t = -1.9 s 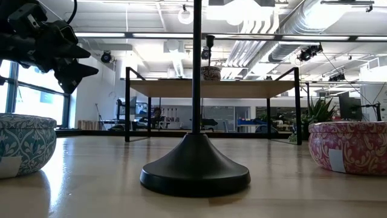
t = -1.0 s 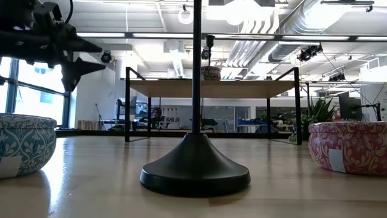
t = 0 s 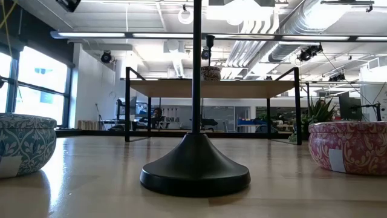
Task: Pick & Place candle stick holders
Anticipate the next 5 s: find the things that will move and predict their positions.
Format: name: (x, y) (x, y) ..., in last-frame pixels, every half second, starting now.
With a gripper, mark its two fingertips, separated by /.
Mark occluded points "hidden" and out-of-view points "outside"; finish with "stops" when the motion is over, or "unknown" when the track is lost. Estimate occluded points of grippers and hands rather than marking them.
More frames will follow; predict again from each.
robot's right gripper: outside outside/(226, 4) outside/(227, 1) outside/(226, 0) outside outside outside outside outside outside outside

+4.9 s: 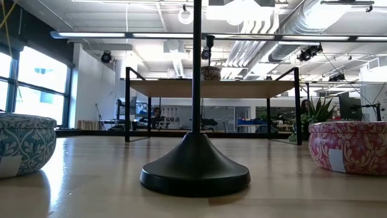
black candlestick holder: hidden hidden hidden hidden hidden hidden (162, 31) (168, 50) (167, 59) stops
robot's left gripper: outside outside outside outside outside outside (162, 14)/(163, 11) (173, 35)/(174, 32) (173, 51)/(175, 49) (175, 56)/(176, 54) (172, 59)/(174, 52)

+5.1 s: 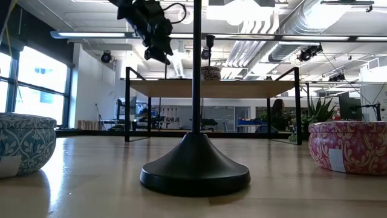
robot's left gripper: (172, 60)/(174, 52) (173, 48)/(175, 40) (175, 32)/(178, 24) outside outside outside outside outside outside outside (72, 0)/outside

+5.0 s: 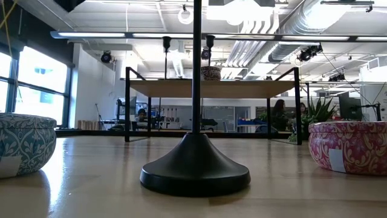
robot's left gripper: (72, 0)/outside (36, 12)/outside (61, 64)/outside (58, 75)/outside (58, 83)/outside (44, 112)/outside (51, 116)/outside (53, 123)/outside (57, 145)/outside (70, 142)/outside (59, 156)/outside

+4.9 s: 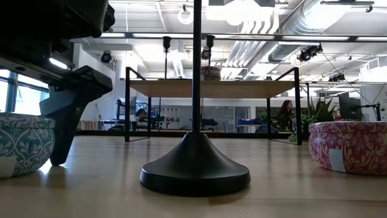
blue patterned candle tin: (21, 145) (24, 145) (16, 144) (35, 78) hidden hidden hidden (153, 9) (164, 29) (168, 44) (163, 42)
robot's left gripper: (60, 156)/outside (50, 156)/outside (37, 154)/outside (59, 98)/outside (94, 25)/(49, 3) outside outside (162, 16)/(162, 2) (171, 42)/(171, 32) (173, 52)/(175, 42) (169, 51)/(170, 40)

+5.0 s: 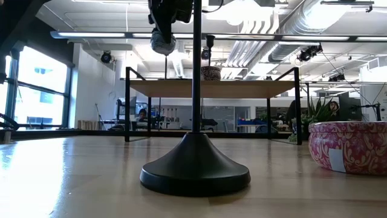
blue patterned candle tin: (163, 42) (164, 36) (164, 36) (158, 60) (161, 68) (161, 68) (162, 69) (163, 69) stops
robot's left gripper: (169, 51)/(170, 40) (171, 47)/(171, 34) (171, 47)/(171, 34) (165, 69)/(164, 60) (167, 77)/(166, 70) (167, 77)/(166, 70) (169, 77)/(167, 70) (169, 77)/(167, 70) (170, 77)/(169, 70) stops

